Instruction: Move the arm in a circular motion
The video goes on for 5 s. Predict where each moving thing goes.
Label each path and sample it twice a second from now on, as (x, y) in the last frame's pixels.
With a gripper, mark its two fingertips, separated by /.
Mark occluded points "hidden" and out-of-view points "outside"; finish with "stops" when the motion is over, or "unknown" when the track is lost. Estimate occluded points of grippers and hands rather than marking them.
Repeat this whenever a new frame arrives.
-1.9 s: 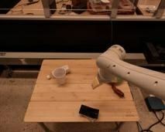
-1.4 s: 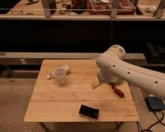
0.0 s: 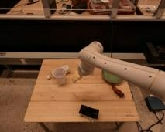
robot's right gripper: (91, 75)/(75, 82) (84, 63)/(70, 71) (96, 60)/(82, 66) (112, 61)/(97, 66) (120, 66)/(104, 70) (124, 75)/(105, 80) (116, 86)/(97, 92) (91, 83)/(74, 92) (84, 72)/(69, 81) (87, 62)/(72, 67) (94, 59)/(80, 64)

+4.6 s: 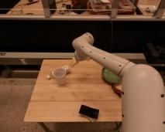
robot's right gripper: (87, 60)/(73, 66) (97, 59)/(83, 64) (116, 61)/(101, 65) (121, 65)/(104, 70) (124, 75)/(106, 81) (104, 78)/(86, 86) (86, 76)/(69, 85) (85, 64)/(70, 71) (91, 58)/(77, 64) (112, 59)/(97, 64) (123, 68)/(106, 73)

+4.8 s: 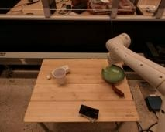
robot's right gripper: (120, 63)/(104, 68) (125, 75)/(107, 81) (116, 85)/(98, 94) (87, 83)/(70, 94) (80, 69)/(65, 78) (91, 60)/(77, 67) (113, 62)/(97, 67) (127, 70)/(109, 74) (123, 88)/(104, 93) (98, 87)/(81, 95) (82, 75)/(67, 85)

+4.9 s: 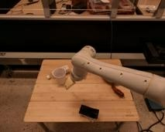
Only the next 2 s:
robot's right gripper: (83, 79)/(67, 88) (83, 64)/(69, 73) (102, 62)/(87, 68) (119, 68)/(102, 71) (126, 79)/(107, 83)

